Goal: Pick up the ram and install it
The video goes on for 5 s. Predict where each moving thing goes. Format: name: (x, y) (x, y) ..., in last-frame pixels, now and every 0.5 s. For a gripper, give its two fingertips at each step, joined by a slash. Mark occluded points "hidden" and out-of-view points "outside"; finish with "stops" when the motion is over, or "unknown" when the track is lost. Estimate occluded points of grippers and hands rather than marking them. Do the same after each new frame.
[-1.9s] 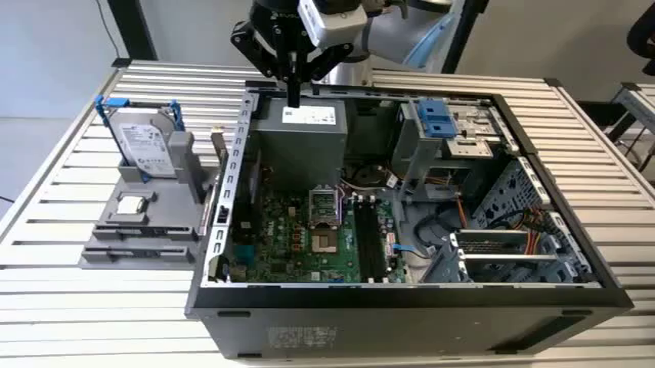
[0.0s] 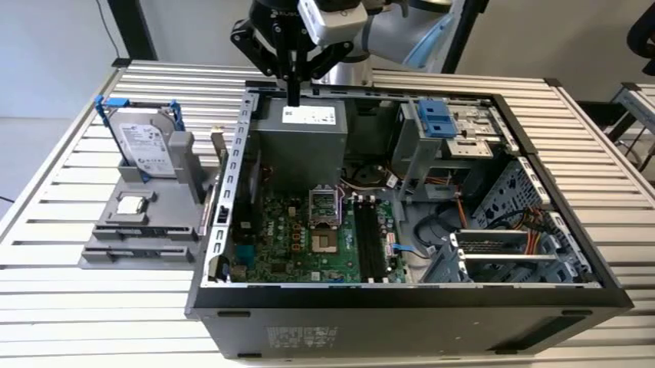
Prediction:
gripper: (295, 102)/(295, 102) (293, 102)/(293, 102) (287, 101)/(287, 101) (282, 101)/(282, 101) (281, 101)/(281, 101) (281, 101)/(281, 101) (275, 101)/(275, 101) (267, 101)/(267, 101) (260, 101)/(260, 101) (253, 100)/(253, 100) (247, 100)/(247, 100)

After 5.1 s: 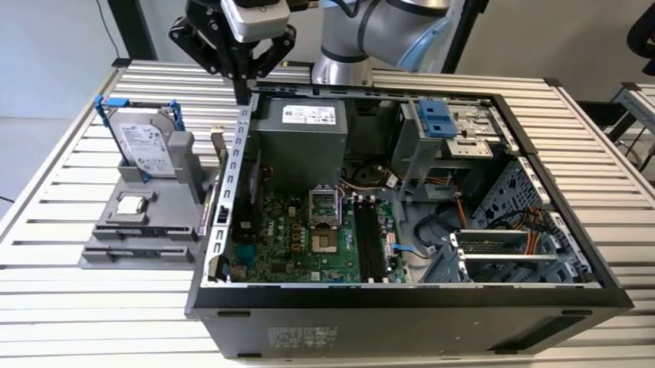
gripper: (246, 100)/(246, 100) (238, 100)/(238, 100) (229, 100)/(229, 100) (219, 99)/(219, 99) (209, 99)/(209, 99) (200, 99)/(200, 99) (191, 98)/(191, 98) (180, 98)/(180, 98) (169, 98)/(169, 98) (160, 98)/(160, 98) (151, 97)/(151, 97)

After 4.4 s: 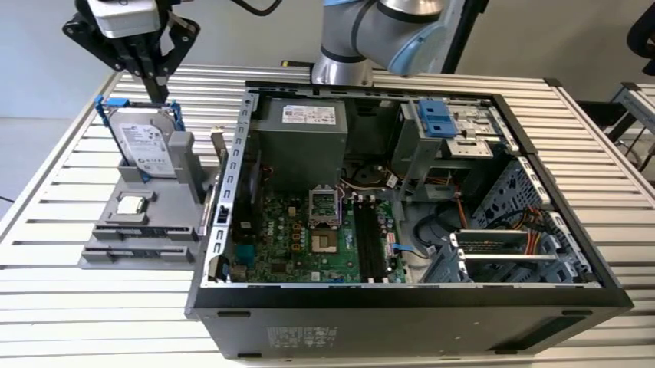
gripper: (162, 98)/(162, 98) (153, 97)/(153, 97) (144, 97)/(144, 97) (135, 97)/(135, 97) (128, 97)/(128, 97) (120, 96)/(120, 96) (116, 96)/(116, 96) (115, 96)/(115, 96) (114, 98)/(114, 98) (111, 104)/(111, 104) (107, 110)/(107, 110)

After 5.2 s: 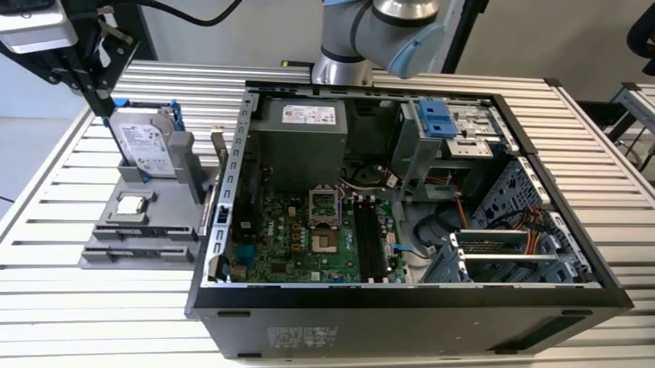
gripper: (107, 111)/(107, 111) (106, 112)/(106, 112) (103, 116)/(103, 116) (101, 120)/(101, 120) (99, 123)/(99, 123) (98, 126)/(98, 126) (96, 129)/(96, 129) (94, 133)/(94, 133) stops

